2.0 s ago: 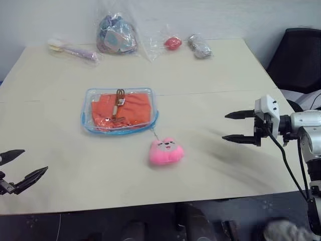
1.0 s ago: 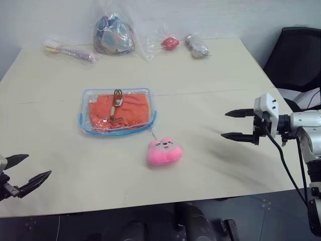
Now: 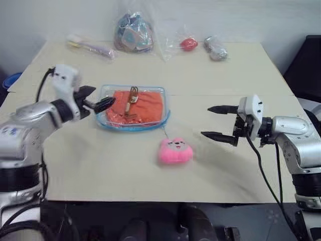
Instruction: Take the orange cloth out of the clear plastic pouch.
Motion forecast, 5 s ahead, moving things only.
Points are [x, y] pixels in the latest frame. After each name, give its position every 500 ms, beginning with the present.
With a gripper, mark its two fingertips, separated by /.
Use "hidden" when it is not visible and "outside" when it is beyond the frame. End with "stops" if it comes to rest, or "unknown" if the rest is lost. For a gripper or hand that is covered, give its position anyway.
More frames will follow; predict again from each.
brown cord lanyard: [131, 103] [129, 103] [118, 101] [63, 101] [44, 129] [30, 152] [27, 156] stops
clear pouch with blue zipper: [133, 107] [131, 108] [131, 108] [126, 109] [128, 108] [130, 107] [126, 108] [125, 108] [125, 108] [133, 120] [132, 120]
orange cloth: [135, 107] [133, 108] [132, 108] [127, 108] [129, 108] [131, 107] [127, 108] [126, 108] [126, 108] [134, 120] [133, 121]
left gripper: [96, 88]/[116, 98] [120, 97]/[134, 104] [113, 101]/[119, 104] [60, 99]/[64, 102] [28, 111]/[44, 114] [19, 96]/[49, 112] [72, 107]/[82, 129] [95, 116]/[96, 133] [100, 122]/[102, 126] [106, 133]/[105, 137] [104, 133]/[103, 137]
right gripper: [207, 109]/[201, 133] [190, 101]/[181, 130] [187, 99]/[178, 129] [176, 98]/[171, 129] [172, 102]/[169, 132] [173, 107]/[171, 137] [178, 110]/[174, 138] [182, 110]/[176, 138] [182, 110]/[176, 139] [190, 116]/[186, 144] [195, 119]/[193, 148]

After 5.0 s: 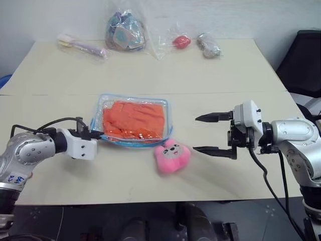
brown cord lanyard: [28, 155] [28, 155] [28, 155] [23, 159] [23, 159] [23, 159] [21, 160] [24, 158] stops
clear pouch with blue zipper: [132, 120] [132, 125] [133, 126] [129, 126] [129, 126] [128, 127] [127, 127] [130, 126] stops
orange cloth: [133, 121] [134, 125] [134, 125] [130, 126] [130, 126] [130, 126] [129, 126] [131, 125] stops
pink plush charm: [172, 157] [172, 157] [172, 157] [165, 157] [156, 158] [144, 166] [156, 167] [162, 166] [164, 165] [164, 163] [164, 161]
left gripper: [104, 133]/[103, 137] [103, 136]/[103, 148] [108, 135]/[112, 154] [120, 144]/[123, 163] [118, 145]/[122, 163] [116, 144]/[121, 162] [117, 151]/[122, 169] [129, 154]/[134, 171] [146, 156]/[151, 172] [154, 156]/[159, 169] [160, 158]/[164, 165]
right gripper: [195, 119]/[193, 148] [195, 119]/[193, 148] [191, 139]/[190, 167] [176, 147]/[175, 165] [171, 153]/[169, 160] [157, 160]/[155, 168] [168, 155]/[167, 171] [176, 145]/[177, 166] [188, 131]/[189, 155] [186, 123]/[187, 148] [185, 117]/[185, 142]

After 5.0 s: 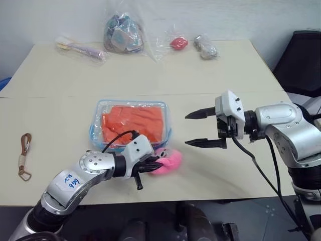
brown cord lanyard: [25, 157] [24, 158] [22, 159] [20, 161] [20, 161] [20, 161] [20, 161] hidden [24, 157] hidden [24, 158]
clear pouch with blue zipper: [131, 126] [128, 126] [125, 126] [123, 126] [130, 128] [143, 130] [152, 133] [151, 134] [155, 134] [154, 133] [160, 130]
orange cloth: [132, 126] [130, 126] [127, 126] [126, 126] [133, 128] [144, 131] [154, 133] [153, 134] [157, 133] [156, 133] [161, 130]
pink plush charm: [164, 161] [143, 165] [130, 168] [130, 168] [116, 164] [92, 159] [73, 155] [89, 164] [91, 158] [90, 159] [97, 158]
left gripper: [160, 158]/[164, 165] [138, 160]/[140, 167] [125, 162]/[126, 168] [126, 162]/[127, 167] [110, 159]/[112, 164] [83, 155]/[86, 159] [63, 151]/[67, 155] [66, 149]/[80, 170] [98, 117]/[104, 147] [123, 133]/[122, 153] [132, 133]/[132, 140]
right gripper: [185, 117]/[185, 142] [169, 128]/[170, 147] [156, 137]/[157, 149] [150, 142]/[152, 147] [159, 144]/[161, 146] [175, 143]/[177, 146] [188, 143]/[191, 146] [188, 134]/[193, 160] [192, 131]/[193, 161] [185, 130]/[183, 159] [185, 134]/[182, 159]

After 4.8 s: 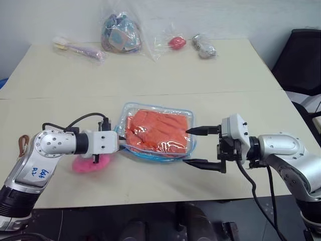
clear pouch with blue zipper: [155, 132] [168, 127] [171, 127] [172, 127] [172, 127] [172, 126] [173, 128] [171, 127] [169, 118] [167, 112] [166, 112]
orange cloth: [157, 132] [168, 128] [170, 127] [171, 127] [170, 127] [171, 126] [174, 128] [185, 126] [215, 115] [239, 116] [247, 129]
pink plush charm: [91, 159] [106, 157] [111, 157] [114, 157] [115, 156] [118, 154] [128, 151] [132, 149] [131, 150] [131, 148] [132, 145]
left gripper: [126, 139]/[125, 147] [140, 126]/[141, 129] [146, 127]/[147, 130] [150, 129]/[151, 132] [152, 130]/[154, 133] [155, 126]/[156, 129] [161, 120]/[163, 123] [161, 122]/[163, 126] [152, 125]/[154, 134] [137, 122]/[141, 136] [121, 118]/[127, 137]
right gripper: [185, 132]/[182, 160] [185, 139]/[183, 158] [181, 136]/[178, 148] [181, 135]/[176, 147] [181, 133]/[173, 146] [175, 130]/[172, 138] [174, 136]/[174, 140] [189, 129]/[189, 134] [229, 104]/[229, 111] [253, 106]/[253, 114] [258, 130]/[254, 144]

